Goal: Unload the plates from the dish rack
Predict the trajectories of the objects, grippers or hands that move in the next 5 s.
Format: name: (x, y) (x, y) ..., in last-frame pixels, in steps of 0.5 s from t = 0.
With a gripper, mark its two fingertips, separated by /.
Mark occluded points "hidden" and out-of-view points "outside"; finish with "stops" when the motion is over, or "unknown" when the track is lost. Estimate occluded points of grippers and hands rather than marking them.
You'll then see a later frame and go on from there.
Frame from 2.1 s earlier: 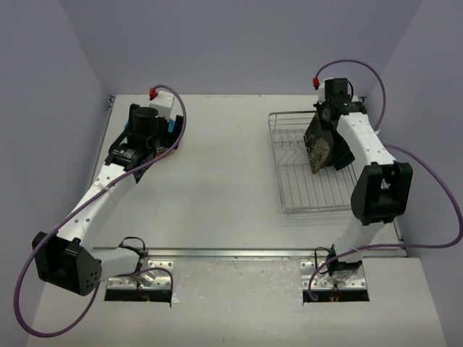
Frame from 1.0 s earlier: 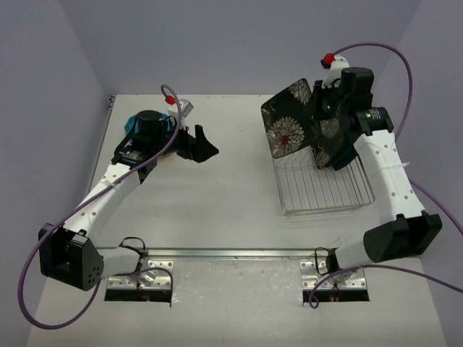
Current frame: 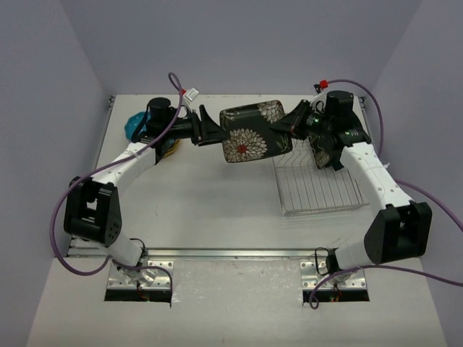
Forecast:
black floral square plate: (255, 132) (242, 138) (219, 134) (206, 133) (223, 144) (221, 148) stops
black floral square plate: (327, 137) (327, 137) (327, 137) (327, 137) (327, 137) (327, 137) (327, 137) (327, 137) (327, 137) (327, 137) (336, 128)
robot's left gripper: (224, 138)/(230, 136) (226, 141)/(227, 140) (206, 136)/(206, 136) (191, 130)/(192, 129) (210, 141)/(211, 141) (201, 143)/(209, 142) (193, 112)/(205, 113) (185, 105)/(203, 113) (184, 128)/(201, 135) (186, 129)/(203, 136) (181, 127)/(205, 137)
robot's right gripper: (271, 126)/(271, 127) (258, 132)/(258, 132) (256, 124)/(269, 135) (285, 114)/(300, 124) (289, 115)/(308, 122) (289, 116)/(308, 123) (307, 115)/(330, 116) (330, 119)/(348, 112) (325, 121)/(337, 116) (333, 124)/(335, 123) (338, 122)/(339, 122)

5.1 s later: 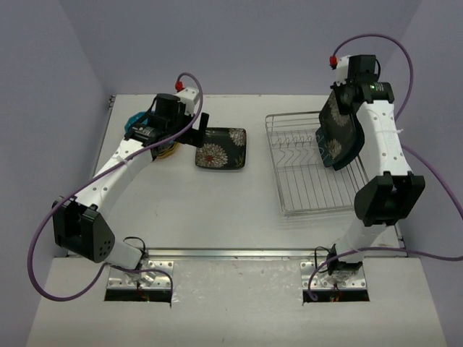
black floral square plate: (221, 148) (221, 148) (221, 148) (221, 148) (221, 148) (221, 148) (221, 148) (221, 148) (223, 149) (228, 150) (231, 152)
black floral square plate: (338, 127) (325, 106) (272, 141) (257, 139) (248, 142) (214, 124) (212, 133) (216, 139) (221, 143) (226, 147) (231, 150)
robot's left gripper: (178, 127)/(202, 136) (175, 135)/(190, 133) (211, 153)/(218, 153) (231, 157)/(235, 155) (235, 155)/(235, 155) (201, 135)/(202, 134) (199, 142)/(200, 141) (204, 145)/(205, 145) (203, 146)/(210, 143) (198, 136)/(216, 138) (201, 144)/(219, 149)
robot's right gripper: (345, 109)/(346, 109) (332, 94)/(334, 94) (282, 134)/(283, 134) (268, 131)/(269, 132) (259, 133)/(261, 134) (267, 125)/(282, 132) (280, 117)/(296, 124) (280, 118)/(295, 126) (280, 119)/(295, 126) (283, 115)/(300, 122) (297, 110)/(320, 114)

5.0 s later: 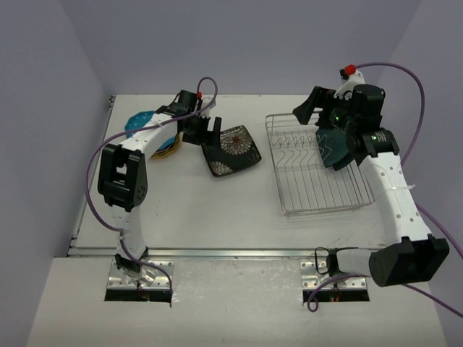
teal square plate: (336, 137) (336, 137) (336, 137) (336, 136) (335, 135) (334, 101) (271, 130) (250, 141) (239, 154) (218, 140) (219, 143)
robot's left gripper: (202, 143)/(219, 148) (194, 131)/(213, 137) (181, 126)/(202, 136) (182, 130)/(203, 141) (182, 133)/(204, 143) (188, 133)/(208, 140) (207, 131)/(217, 135) (228, 148)/(235, 152) (223, 154)/(224, 155) (206, 144)/(207, 144) (208, 141)/(209, 141)
robot's right gripper: (296, 110)/(319, 113) (313, 108)/(332, 107) (345, 115)/(357, 113) (343, 131)/(351, 130) (343, 130)/(345, 130) (355, 94)/(356, 94) (289, 124)/(289, 124) (264, 134)/(265, 134) (254, 143)/(257, 143) (261, 127)/(277, 127) (271, 124)/(287, 127)

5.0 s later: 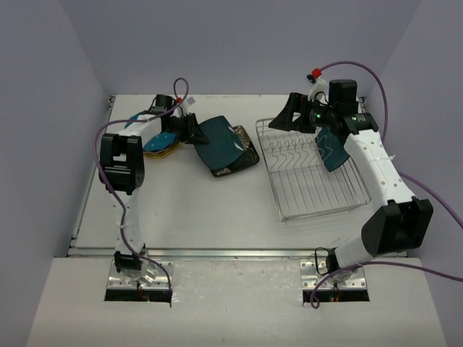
teal square plate: (219, 143) (226, 147) (222, 148) (226, 149) stops
teal square plate: (336, 141) (336, 141) (336, 141) (336, 141) (337, 141) (337, 141) (338, 140) (345, 141) (346, 134) (340, 116) (306, 116)
robot's left gripper: (208, 142)/(209, 142) (215, 146)/(220, 144) (198, 136)/(213, 136) (204, 141)/(221, 148) (194, 122)/(213, 131) (195, 131)/(215, 142) (195, 131)/(216, 142) (194, 131)/(216, 143) (194, 133)/(217, 145) (199, 134)/(221, 145) (215, 145)/(226, 146)
robot's right gripper: (271, 125)/(287, 127) (271, 127)/(287, 130) (272, 126)/(289, 128) (285, 122)/(307, 123) (331, 108)/(348, 107) (345, 125)/(358, 124) (348, 125)/(349, 125) (357, 127)/(358, 127) (355, 117)/(356, 117) (354, 98)/(355, 98) (308, 106)/(309, 106)

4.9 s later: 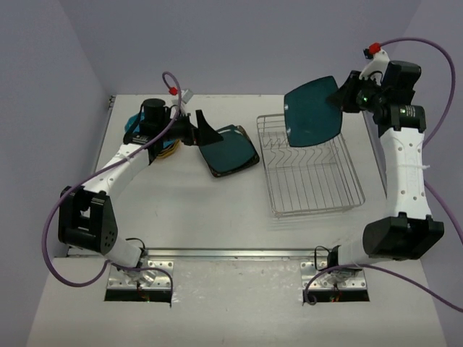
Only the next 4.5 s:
teal square plate: (313, 111) (257, 149) (249, 149) (244, 148) (221, 134) (206, 133) (222, 143) (224, 145) stops
robot's left gripper: (210, 136)/(223, 139) (219, 144)/(227, 145) (227, 151)/(230, 151) (227, 154)/(228, 154) (199, 140)/(199, 140) (190, 133)/(190, 133) (207, 142)/(208, 141) (208, 144)/(212, 142) (190, 129)/(204, 130) (166, 127)/(190, 135)
robot's right gripper: (328, 98)/(329, 98) (269, 132)/(270, 132) (260, 132)/(260, 132) (257, 132)/(257, 133) (254, 130)/(266, 133) (261, 121)/(276, 125) (263, 121)/(278, 124) (263, 122)/(278, 125) (273, 116)/(294, 116) (304, 138)/(330, 137)

